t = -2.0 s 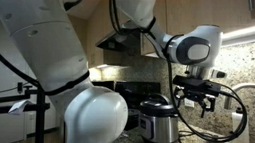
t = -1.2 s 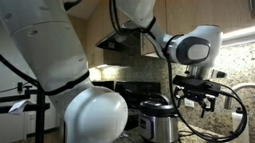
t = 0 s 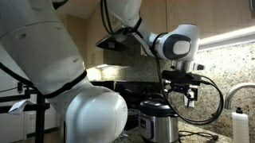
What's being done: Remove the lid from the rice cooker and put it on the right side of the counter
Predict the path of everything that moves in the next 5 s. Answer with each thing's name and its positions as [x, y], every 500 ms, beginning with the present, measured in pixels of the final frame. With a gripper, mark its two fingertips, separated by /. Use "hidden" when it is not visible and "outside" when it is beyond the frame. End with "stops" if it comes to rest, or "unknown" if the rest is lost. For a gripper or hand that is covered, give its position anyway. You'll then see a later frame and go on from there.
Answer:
gripper: [188, 107]/[168, 101] [173, 91]/[156, 89] [165, 89]/[151, 89] [166, 94]/[152, 97] [171, 93]/[158, 97] [168, 98]/[156, 101] [166, 100]/[153, 101] [166, 97]/[152, 98] [165, 96]/[151, 99] [169, 94]/[156, 99] [170, 96]/[158, 100]

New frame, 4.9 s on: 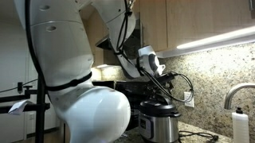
gripper: [170, 95]/[158, 100] [168, 100]/[159, 103] [164, 101]/[161, 102] [162, 102]/[162, 102] stops

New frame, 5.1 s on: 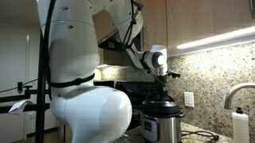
black cooker lid: [160, 106] [160, 106] [159, 105] [159, 104] [158, 103] [161, 100] [160, 101] [159, 104] stops
gripper: [161, 100]/[162, 100] [161, 100]/[161, 100] [159, 97]/[159, 97] [156, 94]/[156, 95] [158, 92]/[158, 93] [162, 87]/[162, 88] [161, 90]/[161, 90] [160, 93]/[160, 93] [161, 94]/[161, 95] [159, 94]/[159, 94] [159, 92]/[159, 93]

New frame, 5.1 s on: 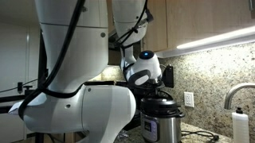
black cooker lid: [159, 103] [161, 99] [164, 95] [166, 90] [170, 93] [173, 96] [173, 95] [175, 99] [180, 101] [190, 103] [203, 105]
gripper: [159, 92]/[159, 92] [160, 90]/[160, 91] [163, 86]/[163, 87] [167, 82]/[167, 82] [171, 82]/[171, 83] [176, 86]/[175, 87] [175, 86]/[175, 87] [176, 91]/[176, 91] [183, 92]/[183, 92] [193, 92]/[193, 92] [205, 92]/[205, 92]

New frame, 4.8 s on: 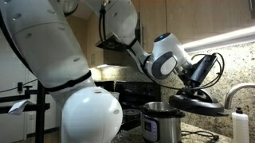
black cooker lid: [196, 104] [213, 107] [224, 110] [234, 113] [241, 115] [242, 118] [252, 118] hidden hidden hidden hidden
gripper: [199, 92]/[199, 92] [216, 93]/[215, 93] [236, 95]/[236, 96] outside/[253, 98] outside outside outside outside outside outside outside

